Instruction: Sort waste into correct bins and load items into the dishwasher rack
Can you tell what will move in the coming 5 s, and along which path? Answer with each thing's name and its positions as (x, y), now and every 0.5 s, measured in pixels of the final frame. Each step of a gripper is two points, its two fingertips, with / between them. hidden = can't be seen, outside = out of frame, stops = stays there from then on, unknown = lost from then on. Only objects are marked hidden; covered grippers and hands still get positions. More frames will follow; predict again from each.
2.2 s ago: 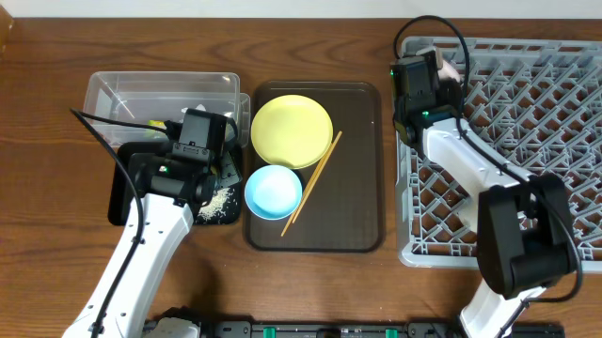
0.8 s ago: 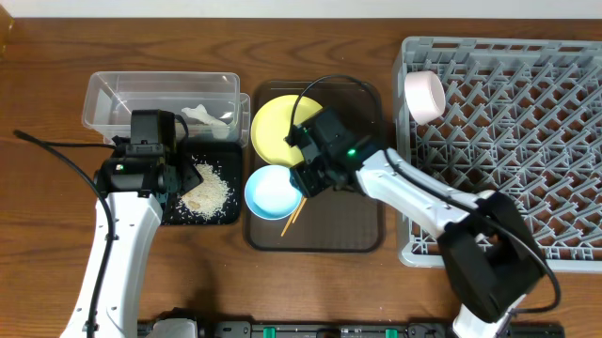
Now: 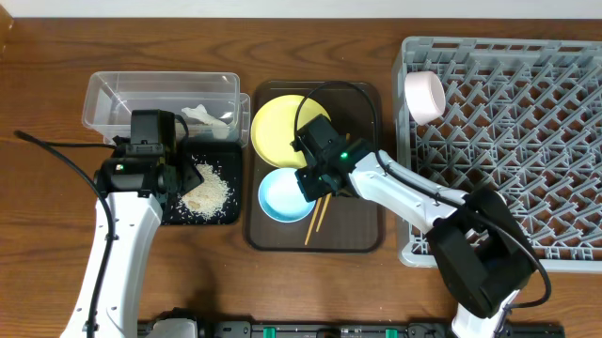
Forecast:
light blue bowl: (287, 194) (335, 136) (463, 45) (513, 41) (518, 54) (495, 58) hidden hidden (474, 85) stops
wooden chopstick: (333, 183) (351, 190) (360, 191) stops
robot's right gripper: (308, 184)/(308, 184) (359, 126)/(359, 126) (517, 41)/(517, 41) (564, 38)/(564, 38) (537, 54)/(537, 54) (514, 70)/(514, 70) (473, 94)/(499, 91) (390, 114)/(411, 110) (354, 167)/(372, 165) (350, 193)/(363, 193) (356, 191)/(356, 191)

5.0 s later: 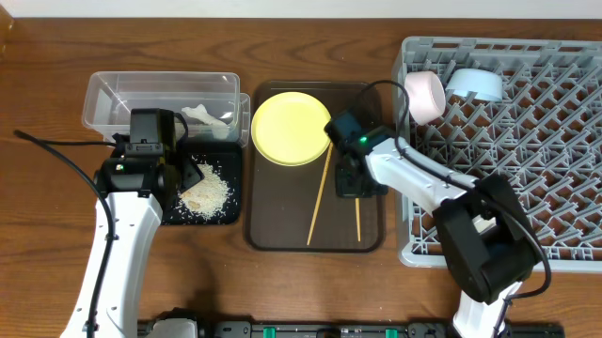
wooden chopstick: (357, 190) (404, 131) (419, 181) stops
wooden chopstick: (320, 193) (320, 193) (320, 193) (320, 193) (320, 193) (334, 185) (347, 177) (380, 149) (403, 170) (418, 182) (418, 183)
robot's right gripper: (356, 191)/(356, 191) (403, 139)/(403, 139) (419, 169)/(419, 169) (412, 156)/(428, 157) (356, 139)/(373, 136) (314, 188)/(330, 184) (334, 193)/(335, 193) (379, 150)/(379, 150) (427, 156)/(427, 156) (409, 153)/(430, 154) (362, 111)/(383, 107)

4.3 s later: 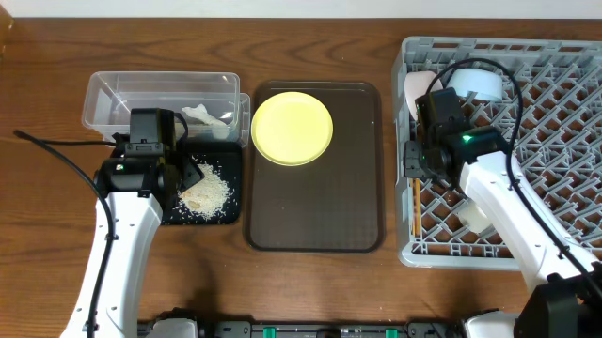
yellow plate: (292, 129) (292, 129) (292, 129) (325, 123) (368, 117) (408, 120) (446, 138) (460, 146) stops
robot's left gripper: (155, 191)/(184, 171) (155, 191)/(184, 170) (155, 190)/(184, 170) (155, 191)/(184, 170) (155, 190)/(184, 170) (155, 190)/(184, 170) (155, 190)/(184, 170) (155, 190)/(184, 169) (182, 181)/(216, 173) (181, 199)/(217, 192) (168, 204)/(206, 197)
robot's right gripper: (413, 162)/(431, 163) (388, 116)/(410, 114) (327, 125)/(348, 121) (323, 141)/(330, 141) (372, 118)/(372, 118) (499, 108)/(499, 108) (529, 126)/(529, 126) (468, 131)/(492, 129) (461, 138)/(510, 149) (451, 161)/(499, 171) (465, 189)/(518, 198)

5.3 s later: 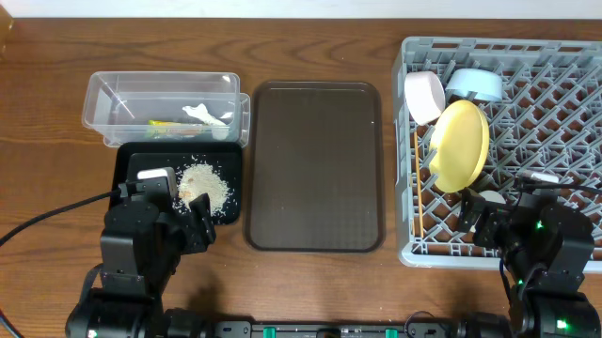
robot's left gripper: (168, 204)/(205, 197) (168, 204)/(206, 197) (168, 204)/(206, 198) (168, 204)/(206, 198) (168, 204)/(206, 198) (168, 204)/(206, 198) (169, 209)/(206, 203) (172, 191)/(206, 187) (178, 193)/(211, 190) stops
robot's right gripper: (466, 190)/(518, 200) (469, 192)/(522, 203) (462, 189)/(517, 192) (451, 190)/(503, 192) stops

